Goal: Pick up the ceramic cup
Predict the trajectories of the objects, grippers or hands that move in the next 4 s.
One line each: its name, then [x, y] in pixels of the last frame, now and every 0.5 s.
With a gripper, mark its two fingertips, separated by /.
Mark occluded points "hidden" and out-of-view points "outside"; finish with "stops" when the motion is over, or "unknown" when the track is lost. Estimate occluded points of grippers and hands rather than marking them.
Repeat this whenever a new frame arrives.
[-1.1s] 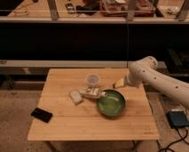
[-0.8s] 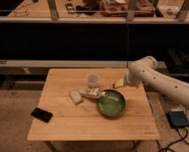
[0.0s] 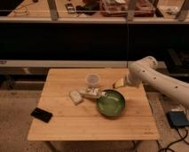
robot's right gripper: [133, 85]/[114, 86] [133, 85]/[114, 86] [133, 85]/[114, 86] [125, 75]/[106, 74] [113, 72]/[96, 69] [109, 80]/[92, 76] [104, 82]/[94, 80] [99, 84]/[93, 83] [96, 81]/[95, 80]

